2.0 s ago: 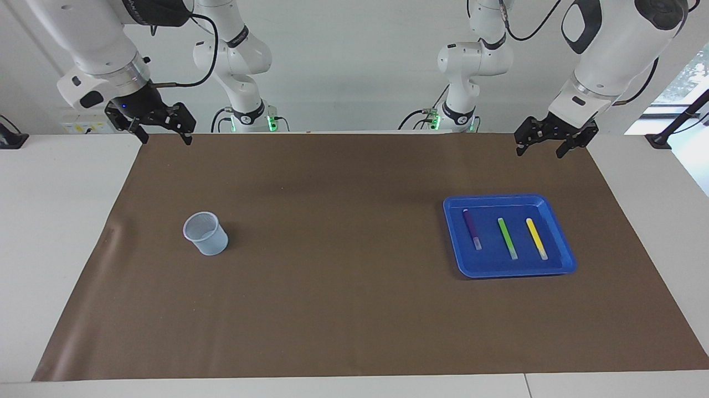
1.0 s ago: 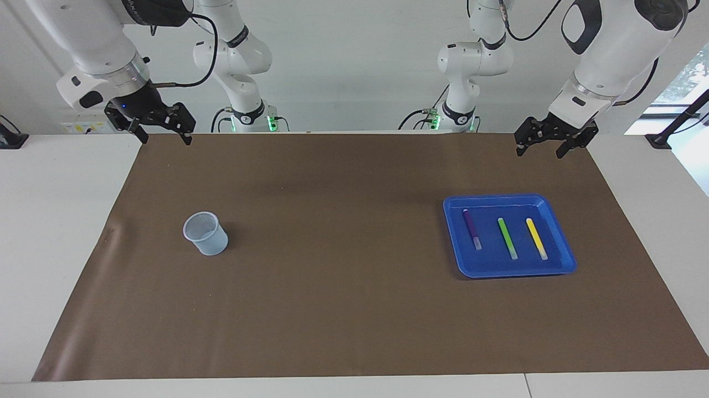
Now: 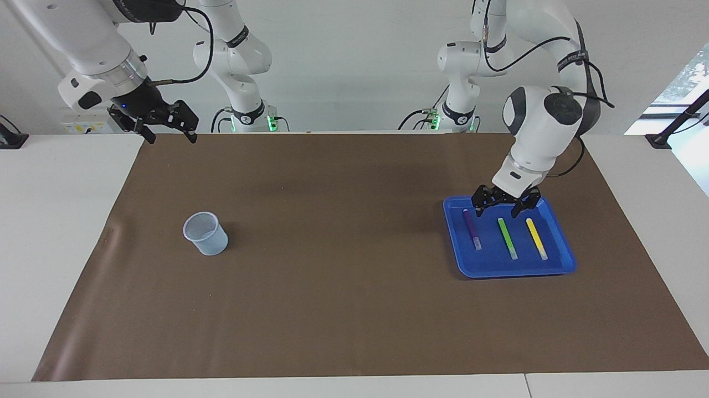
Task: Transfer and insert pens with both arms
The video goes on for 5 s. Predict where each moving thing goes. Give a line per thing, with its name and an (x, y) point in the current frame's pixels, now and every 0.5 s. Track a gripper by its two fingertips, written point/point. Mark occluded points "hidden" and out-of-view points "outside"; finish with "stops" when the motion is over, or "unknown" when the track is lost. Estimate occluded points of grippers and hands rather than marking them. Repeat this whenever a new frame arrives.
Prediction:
purple pen: (472, 229) (472, 229) (472, 229) (472, 229) (473, 229) (475, 229) (443, 217) (379, 210) (338, 195) (324, 187) (318, 184)
robot's left gripper: (480, 214)/(513, 215) (476, 236)/(500, 236) (471, 236)/(492, 236) (469, 238)/(480, 238) (472, 238)/(477, 238) (480, 238)/(485, 237) (447, 227)/(451, 224) (386, 219)/(388, 216) (345, 203)/(347, 199) (328, 193)/(330, 190) (325, 192)/(327, 188)
robot's right gripper: (154, 140)/(193, 140) (159, 140)/(194, 138) (173, 136)/(208, 133) (183, 134)/(216, 128) (184, 134)/(217, 128) (188, 136)/(221, 129) (216, 139)/(242, 128) (260, 153)/(277, 141) (290, 163)/(301, 156) (297, 171)/(304, 167) (299, 171)/(305, 168)

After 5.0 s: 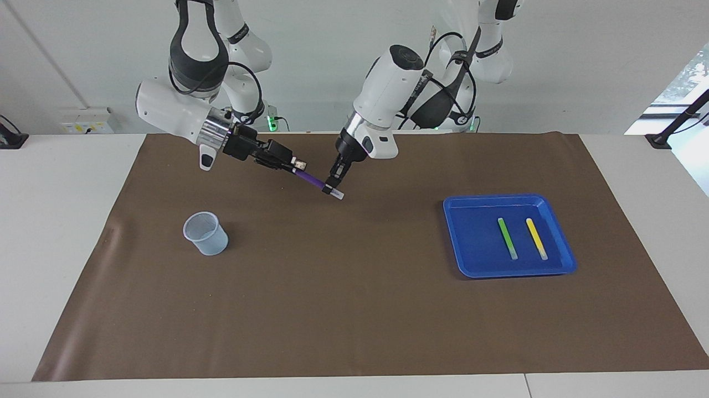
purple pen: (318, 184) (317, 184) (315, 186) (276, 187) (206, 198) (194, 211) (198, 219) (201, 223) stops
robot's left gripper: (326, 192)/(327, 188) (325, 192)/(326, 188) (325, 195)/(332, 186) (361, 210)/(385, 198) (417, 227)/(447, 223) (457, 236)/(487, 236) (482, 238)/(511, 239) (494, 242)/(522, 241) (493, 244)/(519, 243) (508, 245)/(513, 245) (502, 239)/(507, 238)
robot's right gripper: (299, 171)/(305, 168) (301, 171)/(304, 169) (301, 171)/(303, 170) (261, 172)/(266, 170) (184, 183)/(192, 180) (180, 200)/(187, 196) (188, 208)/(194, 205) (189, 213)/(195, 210) (178, 215)/(201, 202) (196, 204)/(227, 185) (233, 192)/(261, 181)

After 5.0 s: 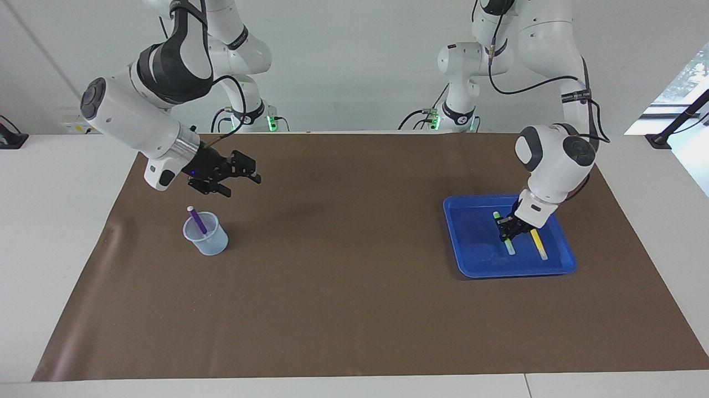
green pen: (504, 233) (455, 222) (405, 210) (363, 199) (341, 195) (336, 197) (335, 197) (334, 196) (333, 196) (316, 191) (245, 196)
robot's left gripper: (503, 240)/(508, 239) (473, 225)/(477, 224) (408, 215)/(412, 213) (360, 206)/(363, 203) (341, 200)/(342, 197) (341, 205)/(342, 201) (341, 205)/(342, 201) (337, 202)/(338, 199) (338, 203)/(338, 200) (357, 216)/(369, 201) (409, 232)/(429, 221)
robot's right gripper: (231, 193)/(258, 181) (252, 187)/(276, 178) (286, 190)/(302, 184) (307, 191)/(321, 187) (314, 187)/(325, 185) (317, 183)/(326, 181) (316, 184)/(325, 181) (317, 185)/(323, 184) (319, 186)/(322, 185) (312, 184)/(315, 183) (224, 183)/(231, 181)

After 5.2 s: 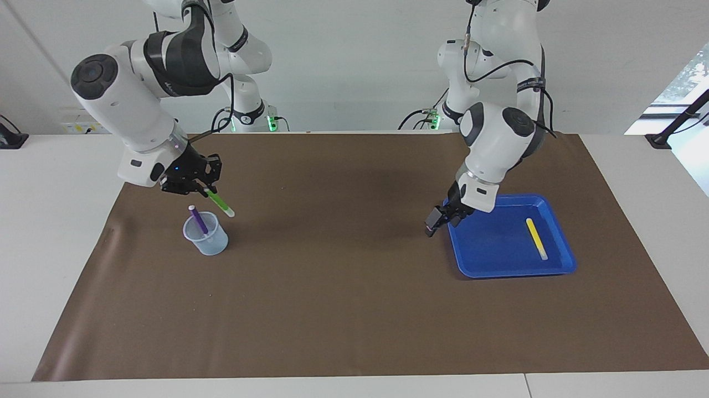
green pen: (218, 200) (199, 213) (202, 219) (202, 227) (202, 234) stops
yellow pen: (536, 239) (536, 239) (536, 239) (536, 239) (536, 239) (525, 240) (489, 236) (419, 222) (368, 211) (345, 203) (338, 200)
robot's left gripper: (429, 235)/(451, 226) (485, 238)/(511, 234) (508, 235)/(536, 235) (524, 239)/(553, 239) (526, 240)/(540, 240) (523, 241)/(528, 241) (485, 238)/(490, 237) (415, 224)/(419, 221) (364, 215)/(366, 211) (341, 206)/(342, 202) (336, 203)/(338, 200)
robot's right gripper: (207, 193)/(214, 190) (188, 206)/(195, 202) (186, 207)/(192, 204) (174, 210)/(201, 193) (216, 196)/(247, 179) (272, 185)/(297, 176) (295, 184)/(316, 178) (304, 187)/(322, 183) (317, 186)/(331, 182) stops

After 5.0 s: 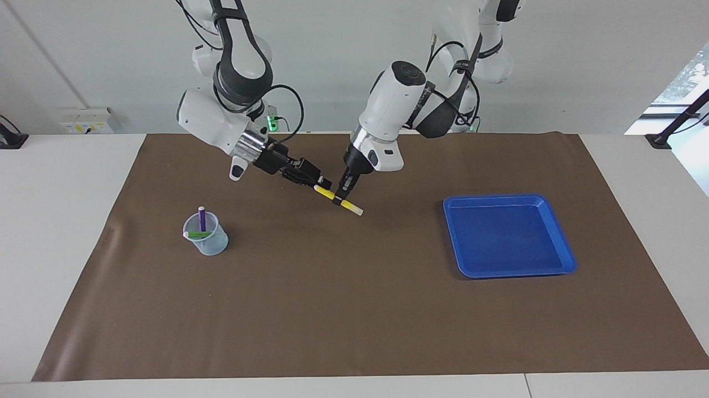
yellow pen: (338, 200) (338, 200) (338, 200) (330, 198) (264, 191) (206, 197) (188, 203) (186, 205) (190, 214) (198, 231) (203, 234)
robot's left gripper: (336, 203)/(338, 200) (336, 203)/(338, 199) (335, 202)/(337, 198) (337, 206)/(350, 191) (378, 211)/(403, 199) (442, 212)/(470, 206) (502, 194)/(533, 193) (519, 168)/(554, 167) (534, 159)/(569, 160) stops
robot's right gripper: (321, 188)/(330, 186) (323, 187)/(327, 187) (323, 186)/(326, 185) (320, 184)/(323, 183) (244, 174)/(250, 171) (196, 186)/(204, 182) (177, 193)/(184, 189) (176, 196)/(182, 192) (174, 199)/(180, 194) (164, 204)/(192, 183) (155, 158)/(197, 145)

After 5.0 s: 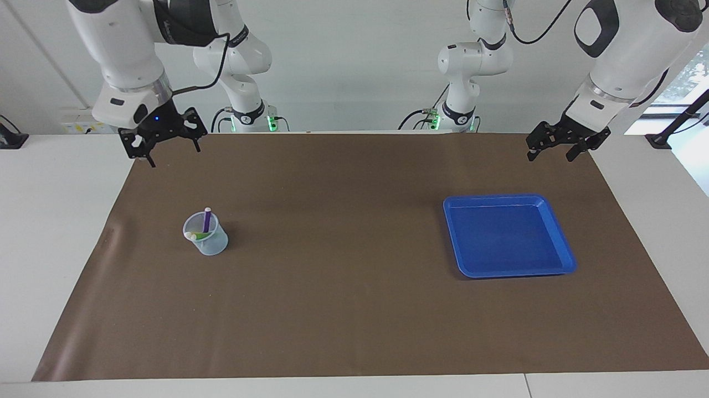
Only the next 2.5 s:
robot's right gripper: (154, 163)/(195, 149) (141, 143)/(185, 139) stops

